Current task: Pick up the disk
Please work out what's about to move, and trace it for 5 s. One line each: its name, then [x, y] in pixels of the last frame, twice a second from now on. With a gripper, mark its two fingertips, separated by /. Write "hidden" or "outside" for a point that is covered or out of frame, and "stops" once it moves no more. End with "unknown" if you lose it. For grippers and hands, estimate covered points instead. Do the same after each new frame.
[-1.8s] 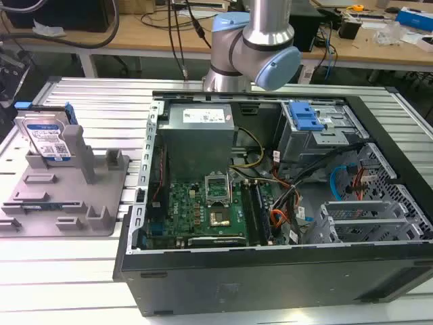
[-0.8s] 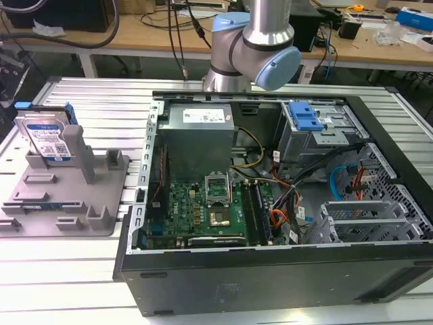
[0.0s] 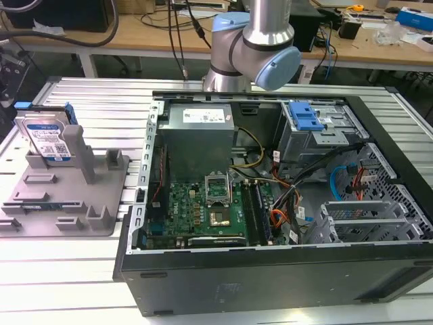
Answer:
black two-finger gripper: [3, 131]/[14, 121] [8, 127]/[15, 117] [13, 124]/[16, 113] [18, 121]/[17, 109] [23, 118]/[17, 104] [24, 117]/[18, 103] [23, 117]/[19, 103] [21, 116]/[20, 102] [19, 116]/[21, 102] stops

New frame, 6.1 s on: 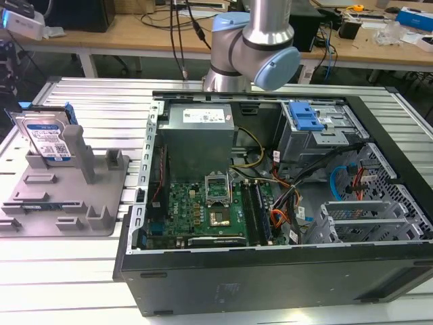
black two-finger gripper: [14, 112]/[23, 97] [13, 106]/[25, 92] [11, 101]/[27, 88] [9, 96]/[26, 83] [6, 96]/[22, 82] [4, 97]/[20, 83] [4, 97]/[20, 83] [4, 97]/[20, 83] [6, 98]/[22, 84] [8, 101]/[23, 86] [11, 105]/[25, 89]

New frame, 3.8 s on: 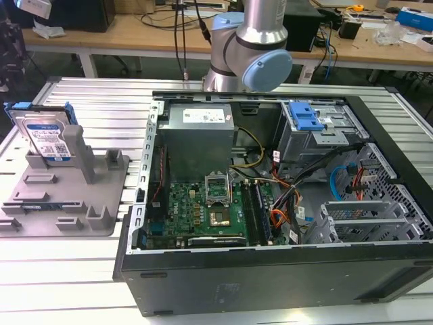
black two-finger gripper: [5, 97]/[21, 83] [7, 100]/[22, 85] [10, 103]/[24, 88] [12, 107]/[26, 92] [14, 111]/[27, 95] [16, 116]/[29, 99] [18, 119]/[30, 103] [19, 121]/[31, 104] [20, 122]/[31, 106] stops

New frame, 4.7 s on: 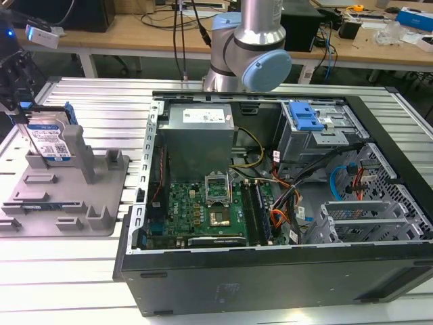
black two-finger gripper: [20, 124]/[32, 108] [21, 124]/[32, 108] [21, 125]/[32, 109] [21, 125]/[32, 109] [21, 126]/[32, 110] [21, 126]/[32, 110] [22, 127]/[33, 111] [22, 128]/[33, 112] [23, 128]/[33, 113] [25, 127]/[31, 116] [26, 127]/[30, 118]

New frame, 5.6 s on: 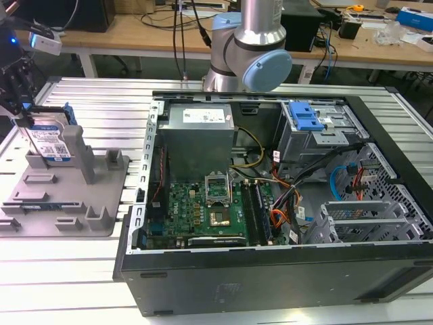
hard disk in blue caddy: [49, 135] [49, 135] [47, 131] [42, 122] [37, 111] [31, 100] [23, 83] [15, 67] [10, 55] [6, 42] [3, 35]
black two-finger gripper: [26, 127]/[30, 118] [26, 127]/[30, 118] [23, 123]/[27, 113] [17, 111]/[21, 102] [10, 100]/[15, 90] [3, 87]/[8, 78] [1, 67]/[3, 59] [0, 50]/[0, 42] outside outside outside

